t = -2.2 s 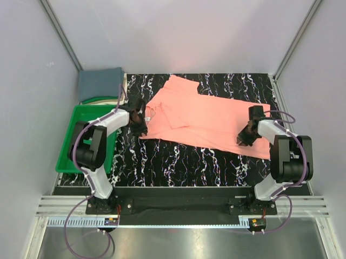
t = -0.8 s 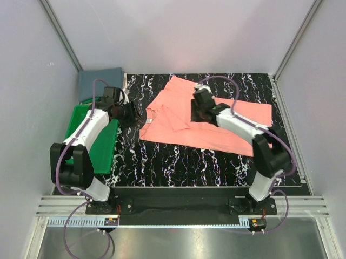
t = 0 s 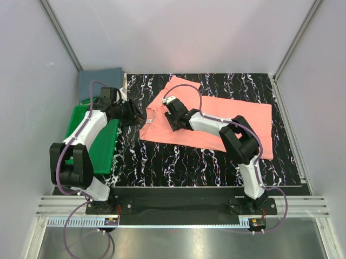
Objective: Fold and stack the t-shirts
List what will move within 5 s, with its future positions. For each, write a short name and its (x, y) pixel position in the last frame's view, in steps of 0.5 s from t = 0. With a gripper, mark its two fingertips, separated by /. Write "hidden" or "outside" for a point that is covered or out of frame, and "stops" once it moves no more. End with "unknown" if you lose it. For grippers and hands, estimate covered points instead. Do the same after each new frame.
robot's left gripper: (140, 123)/(145, 119) (138, 122)/(144, 119) (138, 122)/(144, 119) (139, 123)/(144, 119) (139, 123)/(144, 119) (139, 123)/(144, 119) (139, 123)/(144, 119) (139, 123)/(144, 119) (139, 123)/(145, 120) (156, 135)/(162, 133) (150, 138)/(155, 135)
robot's right gripper: (174, 127)/(178, 125) (173, 129)/(176, 127) (179, 125)/(179, 125) (173, 126)/(175, 124) (173, 128)/(175, 126) (175, 129)/(175, 129) (178, 124)/(178, 124) (188, 114)/(188, 114) (192, 111)/(193, 110) (212, 121)/(214, 121) (224, 139)/(226, 139)

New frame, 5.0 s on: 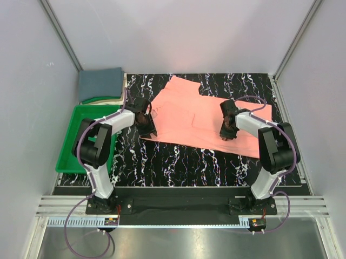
salmon pink t-shirt: (205, 121) (203, 122) (200, 124) (197, 127) stops
robot's left gripper: (150, 138)/(156, 135) (144, 133)/(151, 131) (150, 142)/(157, 139) (147, 150)/(153, 146) (135, 122)/(144, 118) (138, 102)/(146, 99) (143, 104)/(151, 101) (142, 102)/(149, 99) (149, 101)/(150, 101) (150, 101)/(150, 101) (151, 98)/(151, 98)
robot's right gripper: (224, 138)/(226, 139) (227, 137)/(230, 138) (234, 136)/(236, 137) (239, 144)/(241, 146) (243, 133)/(245, 135) (242, 99)/(248, 101) (247, 99)/(252, 100) (251, 103)/(259, 104) (253, 106)/(260, 106) (252, 105)/(256, 105) (254, 106)/(254, 106)

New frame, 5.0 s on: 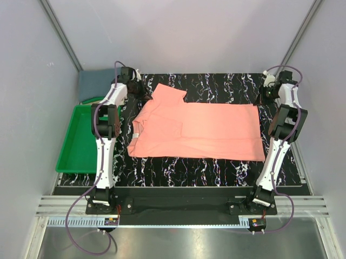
salmon pink t-shirt: (195, 128) (196, 127) (196, 126) (197, 127) (197, 128) (198, 130) (199, 133) (198, 136) stops
robot's left gripper: (151, 98)/(151, 98) (150, 98)/(150, 98) (149, 95)/(149, 95) (145, 96)/(145, 96) (144, 101)/(144, 101) (142, 106)/(142, 106) (142, 118)/(142, 118) (144, 125)/(144, 125) (140, 124)/(140, 124) (139, 132)/(142, 131) (138, 116)/(145, 114)
robot's right gripper: (254, 105)/(254, 105) (254, 105)/(254, 105) (257, 102)/(257, 102) (261, 101)/(261, 101) (260, 106)/(260, 106) (265, 105)/(265, 105) (266, 112)/(266, 112) (264, 122)/(264, 122) (264, 124)/(264, 124) (264, 129)/(265, 129) (251, 114)/(252, 115)

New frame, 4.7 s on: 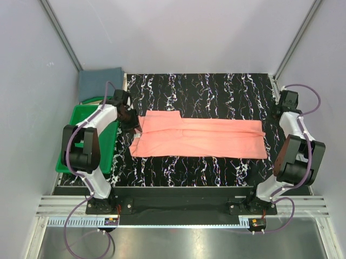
robot's left gripper: (136, 132)/(141, 131) (140, 118)/(147, 116) (145, 112)/(152, 109) (147, 113)/(153, 111) (151, 112)/(151, 112) (153, 110)/(153, 110) (152, 111)/(152, 111) (152, 122)/(152, 122) (154, 128)/(154, 128) (151, 132)/(151, 132) (151, 127)/(151, 127)
robot's right gripper: (267, 121)/(270, 122) (235, 124)/(235, 125) (217, 114)/(219, 116) (206, 112)/(209, 113) (188, 108)/(191, 110) (176, 113)/(179, 114) (179, 116)/(179, 116) (178, 123)/(178, 123) (180, 128)/(180, 128) stops

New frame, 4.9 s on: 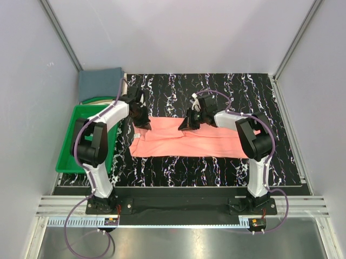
robot's left gripper: (150, 129)/(150, 129) (152, 121)/(152, 121) (151, 122)/(151, 122) (148, 123)/(148, 123) (138, 118)/(146, 116) (143, 132)/(150, 130) (144, 137)/(144, 137) (142, 126)/(145, 125) (141, 129)/(147, 127) (146, 133)/(146, 133) (145, 137)/(146, 137)
robot's right gripper: (179, 129)/(179, 129) (180, 129)/(180, 129) (181, 127)/(181, 127) (178, 121)/(178, 121) (180, 123)/(185, 124) (179, 129)/(184, 129) (183, 135)/(183, 135) (184, 131)/(187, 131) (181, 127)/(184, 127) (183, 133)/(183, 133) (184, 132)/(184, 132)

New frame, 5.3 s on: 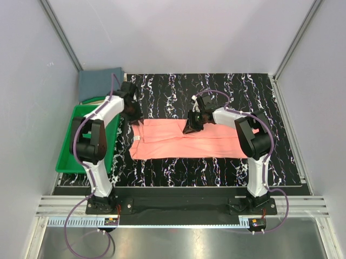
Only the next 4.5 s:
salmon pink t-shirt: (198, 139) (198, 139) (197, 138) (198, 134) (200, 132) (200, 132) (201, 131) (205, 128) (209, 124) (213, 121)
robot's left gripper: (140, 125)/(143, 123) (140, 118)/(140, 118) (135, 121)/(135, 121) (142, 111)/(142, 110) (146, 93)/(147, 93) (150, 126)/(151, 125) (143, 134)/(144, 134) (149, 118)/(150, 118) (161, 100)/(164, 99) (194, 115)/(194, 115)
robot's right gripper: (184, 132)/(186, 133) (185, 127)/(185, 127) (199, 124)/(199, 124) (213, 120)/(213, 120) (223, 115)/(223, 115) (226, 137)/(226, 137) (229, 145)/(229, 145) (233, 135)/(233, 135) (237, 120)/(237, 121) (238, 119)/(238, 119)

